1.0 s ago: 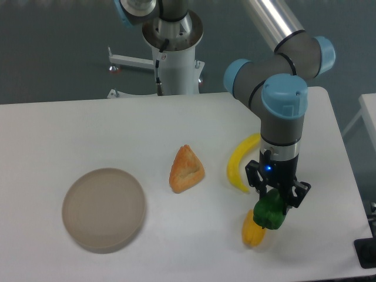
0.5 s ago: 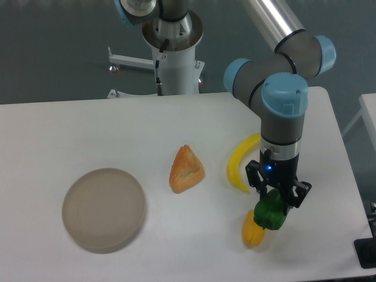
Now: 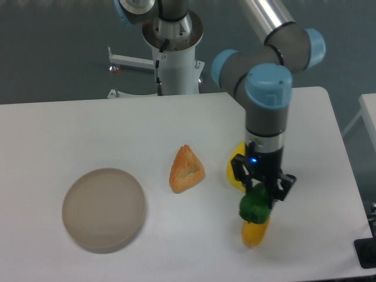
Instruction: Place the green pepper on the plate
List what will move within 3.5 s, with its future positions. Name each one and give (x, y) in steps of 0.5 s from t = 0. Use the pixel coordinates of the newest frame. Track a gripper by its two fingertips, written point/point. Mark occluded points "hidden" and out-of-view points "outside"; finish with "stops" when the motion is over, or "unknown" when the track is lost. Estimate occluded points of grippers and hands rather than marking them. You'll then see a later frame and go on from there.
green pepper: (256, 204) (192, 196) (138, 200) (114, 206) (105, 204) stops
gripper: (265, 203)/(255, 198) (200, 190)/(190, 187) (140, 197)/(129, 195) (120, 204)/(110, 201) (110, 201)/(101, 197) (109, 201)/(100, 197) (110, 203)/(99, 197) (116, 205)/(92, 192)

